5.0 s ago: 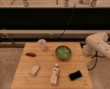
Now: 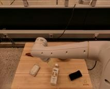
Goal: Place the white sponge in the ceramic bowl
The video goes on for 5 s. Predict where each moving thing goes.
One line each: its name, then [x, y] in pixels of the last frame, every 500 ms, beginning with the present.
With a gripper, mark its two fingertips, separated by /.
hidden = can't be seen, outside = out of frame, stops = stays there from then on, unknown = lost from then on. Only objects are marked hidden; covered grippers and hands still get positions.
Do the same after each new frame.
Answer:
robot's right gripper: [53, 66]/[43, 58] [49, 67]/[38, 61] [46, 69]/[35, 63] [44, 70]/[32, 66] [42, 72]/[31, 68] [42, 73]/[30, 69] [42, 74]/[31, 70] [42, 74]/[31, 71] [42, 75]/[31, 72] [42, 76]/[31, 73] [42, 76]/[32, 74]

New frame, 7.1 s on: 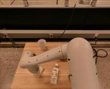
white sponge: [39, 72] [39, 71] [39, 71] [39, 72] [39, 72] [39, 72] [39, 72] [40, 72] [40, 72] [43, 69] [46, 65]
robot's right gripper: [41, 76]/[36, 75] [45, 75]/[36, 72] [44, 70]/[40, 69] [46, 69]/[38, 67] [49, 69]/[37, 66] [47, 71]/[35, 68] [47, 72]/[35, 69] [45, 71]/[37, 70] [41, 71]/[39, 71] [45, 66]/[44, 66] [48, 62]/[47, 62]

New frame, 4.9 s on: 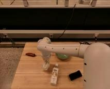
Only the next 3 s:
white sponge: [46, 65] [49, 62] [53, 58] [57, 55] [59, 55] [61, 54] [62, 54]
robot's right gripper: [47, 63]/[47, 63] [51, 59]/[50, 59] [55, 56]/[54, 56] [59, 53]/[58, 53] [62, 52]/[61, 52] [63, 52]/[63, 52] [66, 54]/[62, 51]

